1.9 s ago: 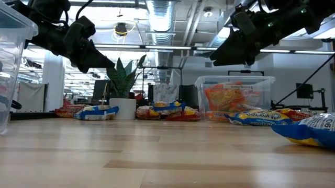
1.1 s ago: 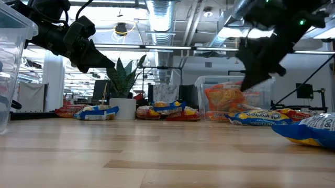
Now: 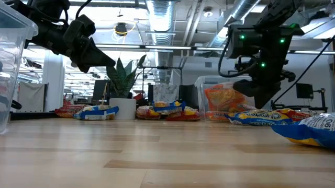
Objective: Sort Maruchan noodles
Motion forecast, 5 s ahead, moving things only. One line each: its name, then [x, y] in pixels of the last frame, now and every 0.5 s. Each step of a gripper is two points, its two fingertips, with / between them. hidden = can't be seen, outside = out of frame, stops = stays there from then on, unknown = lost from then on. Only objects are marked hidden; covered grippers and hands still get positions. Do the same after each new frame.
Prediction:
blue ramen packet: [259, 118] [259, 118] [240, 117] [187, 118] [165, 119] [164, 119] [164, 119] [163, 118] [168, 95] [209, 41] [285, 1]
robot's left gripper: [113, 63]/[113, 63] [115, 57]/[115, 57] [116, 52]/[116, 52] [116, 50]/[116, 50] [115, 50]/[115, 50] [115, 51]/[115, 51] [115, 51]/[115, 51] [115, 51]/[115, 51] [113, 44]/[113, 44] [107, 38]/[107, 38] [107, 39]/[107, 39]
robot's right gripper: [259, 108]/[259, 108] [247, 111]/[247, 111] [228, 120]/[228, 120] [165, 116]/[165, 116] [161, 82]/[162, 82] [166, 85]/[168, 90] [180, 105]/[172, 103] [179, 114]/[174, 111] [182, 97]/[182, 97] [204, 32]/[204, 32] outside

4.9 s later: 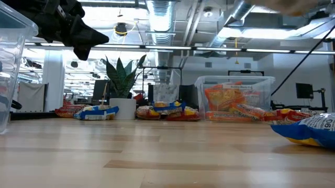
blue ramen packet: [168, 108] [168, 108] [168, 108] [168, 108] [168, 108] [168, 108] [168, 108] [167, 99] [166, 82] [165, 72] hidden
robot's right gripper: outside outside outside outside [177, 42]/[183, 45] [164, 103]/[168, 94] [165, 106]/[170, 97] [169, 111]/[173, 104] [169, 101]/[169, 100] [192, 47]/[192, 47] outside

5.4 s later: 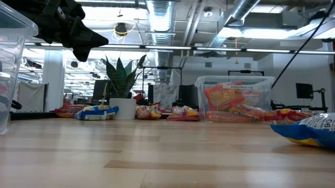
blue ramen packet: [96, 113] [96, 113] [96, 113] [96, 113] [96, 113] [96, 113] [96, 113] [96, 113] [103, 111] [112, 110] [121, 109]
robot's left gripper: [107, 41]/[107, 41] [107, 41]/[107, 41] [107, 40]/[107, 40] [107, 40]/[107, 40] [107, 43]/[107, 43] [107, 62]/[107, 62] [98, 89]/[103, 91] [91, 102]/[97, 105] [92, 115]/[94, 116] [92, 114]/[92, 114] [127, 88]/[127, 88]
robot's right gripper: outside outside outside [264, 7]/[264, 8] [212, 66]/[214, 66] [197, 52]/[198, 53] [197, 52]/[198, 53] [197, 52]/[198, 53] [197, 52]/[198, 53] [196, 50]/[197, 51] [191, 36]/[191, 38]

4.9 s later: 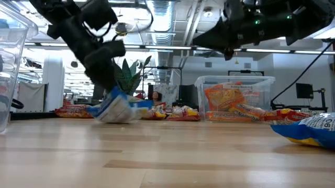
blue ramen packet: [119, 108] [125, 111] [125, 111] [124, 111] [124, 112] [124, 113] [171, 76] [236, 16] [307, 1] hidden hidden
robot's left gripper: [120, 94]/[120, 94] [138, 68]/[138, 68] [120, 25]/[120, 25] [110, 28]/[110, 28] [111, 27]/[111, 27] [111, 28]/[111, 28] [111, 30]/[111, 30] [111, 32]/[111, 32] stops
robot's right gripper: [192, 41]/[193, 43] [174, 43]/[175, 50] [131, 86]/[137, 89] [124, 92]/[130, 92] [127, 115]/[133, 109] [133, 108]/[134, 107] [181, 51]/[181, 51] outside outside outside outside

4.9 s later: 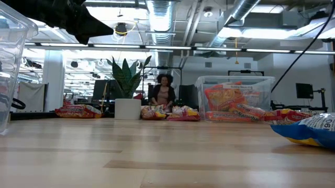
blue ramen packet: [312, 131] [312, 131] [312, 131] [312, 131] [312, 131] [312, 131] [313, 132] [318, 135] [318, 124] [283, 47] hidden
robot's right gripper: outside outside outside [276, 5]/[282, 21] outside outside/[319, 108] [325, 98]/[302, 109] outside/[325, 138] [314, 135]/[313, 135] [245, 34]/[245, 34] outside

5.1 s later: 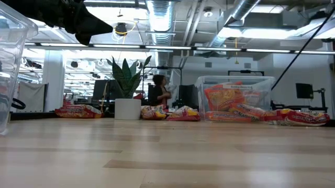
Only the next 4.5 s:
red ramen packet: [295, 118] [295, 118] [295, 118] [295, 118] [295, 118] [296, 118] [281, 118] [197, 119] [133, 121] [125, 120]
robot's left gripper: [111, 30]/[111, 30] [111, 30]/[111, 30] [111, 29]/[111, 29] [111, 30]/[111, 30] [110, 28]/[110, 28] [111, 28]/[111, 28] [111, 28]/[111, 28] [111, 28]/[111, 28] [110, 29]/[110, 29] [122, 46]/[122, 46]
robot's right gripper: outside outside outside [261, 31]/[264, 33] [287, 87]/[296, 84] [299, 104]/[299, 104] [282, 126]/[283, 126] [203, 120]/[203, 120] [133, 89]/[134, 89] [204, 80]/[205, 80]

